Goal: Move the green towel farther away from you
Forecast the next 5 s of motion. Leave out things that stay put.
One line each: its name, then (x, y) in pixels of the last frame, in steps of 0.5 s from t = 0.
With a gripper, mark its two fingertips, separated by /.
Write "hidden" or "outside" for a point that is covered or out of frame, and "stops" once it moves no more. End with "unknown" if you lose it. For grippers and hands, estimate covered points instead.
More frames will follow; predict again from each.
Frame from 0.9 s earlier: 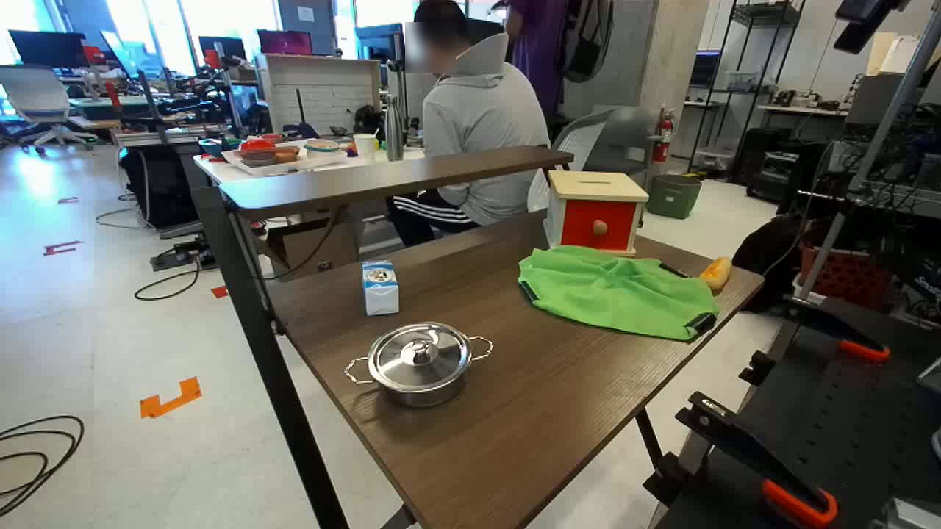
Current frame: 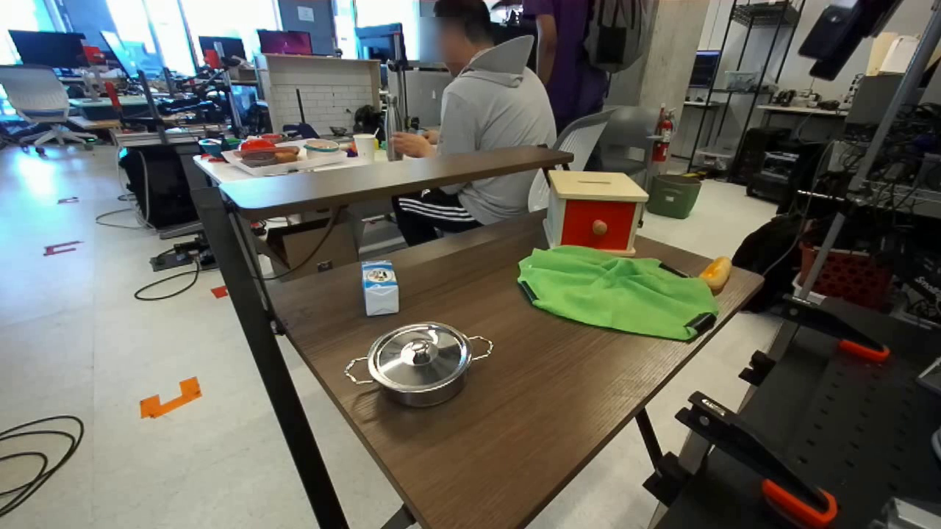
green towel: (616, 291) (616, 291) (616, 291) (616, 291) (616, 291) (616, 291) (586, 291) (549, 291) (520, 285) (502, 278) (486, 271)
gripper: (822, 77)/(814, 60) (743, 168)/(712, 175) (680, 224)/(639, 236) (664, 258)/(620, 273) (665, 262)/(620, 277) (654, 282)/(609, 297) (630, 290)/(585, 306) (579, 291)/(532, 308) (540, 294)/(492, 309) (519, 286)/(469, 298) (501, 279)/(450, 289)

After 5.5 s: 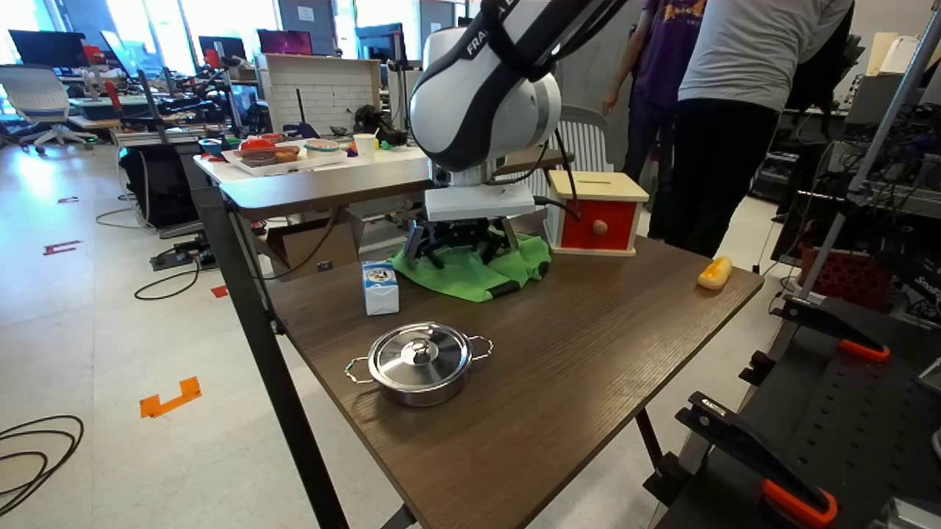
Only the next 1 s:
gripper: (489, 274)/(438, 281) (489, 259)/(439, 266) (504, 214)/(454, 224)

